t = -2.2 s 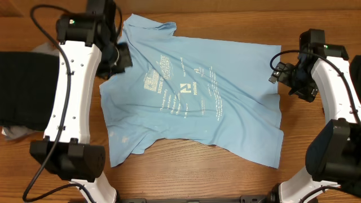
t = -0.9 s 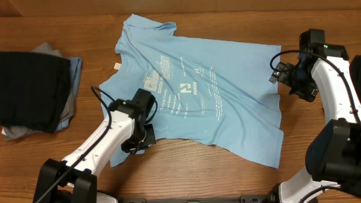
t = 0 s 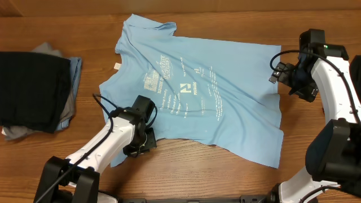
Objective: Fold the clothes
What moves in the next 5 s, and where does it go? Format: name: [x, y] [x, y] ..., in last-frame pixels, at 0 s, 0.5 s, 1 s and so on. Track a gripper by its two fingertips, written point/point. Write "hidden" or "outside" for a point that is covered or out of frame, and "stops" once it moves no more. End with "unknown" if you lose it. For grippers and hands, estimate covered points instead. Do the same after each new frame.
robot's left gripper: [144, 150]/[144, 150] [142, 139]/[142, 139] [141, 148]/[141, 148] [149, 155]/[149, 155] [149, 169]/[149, 169] [145, 152]/[145, 152] [142, 138]/[142, 138] [140, 142]/[140, 142] [130, 142]/[143, 140] [126, 138]/[152, 134] [144, 142]/[144, 141]

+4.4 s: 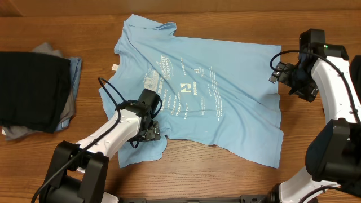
robot's left gripper: [124, 139]/[150, 136] [142, 140]/[147, 139] [139, 147]/[142, 146] [138, 149]/[138, 149] [139, 140]/[139, 140] [130, 150]/[138, 149] [116, 152]/[142, 150] [136, 128]/[136, 128] [142, 140]/[142, 140] [138, 152]/[138, 152] [137, 152]/[137, 152]

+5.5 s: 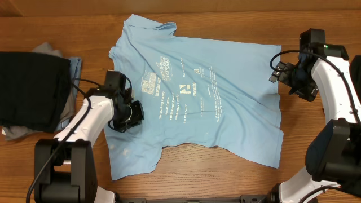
light blue printed t-shirt: [189, 96] [187, 98] [182, 101] [180, 103] stops
robot's left gripper: [141, 123]/[141, 123] [133, 135]/[135, 134] [123, 144]/[123, 144] [122, 148]/[122, 148] [125, 92]/[128, 91] [115, 84]/[140, 74] stops
robot's right gripper: [275, 84]/[300, 96] [275, 84]/[300, 96] [275, 84]/[300, 96] [275, 84]/[300, 96] [275, 84]/[300, 96] [275, 84]/[300, 96] [275, 84]/[300, 96] [275, 84]/[300, 96] [275, 84]/[300, 96] [275, 83]/[300, 96] [270, 78]/[285, 87]

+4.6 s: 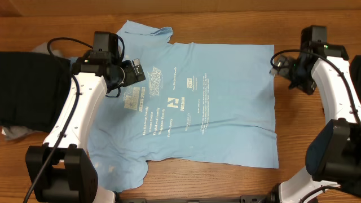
robot's left gripper: [115, 84]/[140, 74] [115, 84]/[140, 74] [115, 84]/[140, 74] [115, 84]/[140, 74] [115, 84]/[140, 74] [115, 84]/[140, 74] [115, 84]/[140, 73] [117, 88]/[142, 77] [119, 110]/[144, 100] [120, 116]/[144, 106] [117, 116]/[142, 106]
robot's right gripper: [275, 73]/[300, 86] [276, 91]/[278, 93] [270, 126]/[270, 126] [260, 138]/[260, 138] [266, 143]/[266, 143] [273, 149]/[273, 149] [273, 120]/[298, 140] [276, 135]/[296, 161] [269, 147]/[283, 175] [268, 150]/[280, 177] [265, 158]/[276, 185]

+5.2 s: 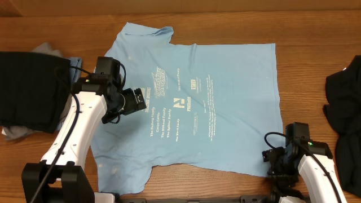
robot's left gripper: [117, 116]/[142, 105] [117, 116]/[142, 105] [117, 116]/[142, 105] [117, 116]/[142, 105] [116, 120]/[142, 109] [104, 136]/[132, 123] [122, 164]/[136, 157] [137, 175]/[149, 173] [135, 184]/[150, 183] [131, 188]/[149, 187] [136, 189]/[142, 189]
robot's right gripper: [265, 162]/[274, 183] [267, 168]/[272, 179] [259, 156]/[266, 176] [256, 162]/[258, 170] [256, 166]/[256, 167] stops

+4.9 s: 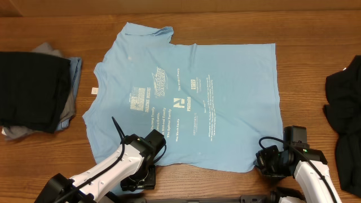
light blue printed t-shirt: [182, 107] [182, 106] [182, 105] [182, 102] [182, 97] [183, 89] [183, 85] [183, 84] stops
robot's left gripper: [132, 189]/[146, 188] [138, 190]/[138, 190] [144, 167]/[144, 167] [141, 154]/[141, 154] [129, 144]/[129, 144] [129, 117]/[130, 117] [127, 110]/[127, 110] [121, 105]/[121, 105] [122, 98]/[122, 98] [121, 86]/[121, 86] [123, 88]/[123, 88]
robot's right gripper: [256, 164]/[256, 164] [255, 164]/[255, 164] [260, 162]/[260, 162] [266, 154]/[266, 154] [267, 150]/[268, 150] [277, 127]/[277, 127] [274, 119]/[274, 119] [269, 103]/[269, 103] [266, 99]/[266, 99] [265, 92]/[265, 92] [265, 89]/[265, 89]

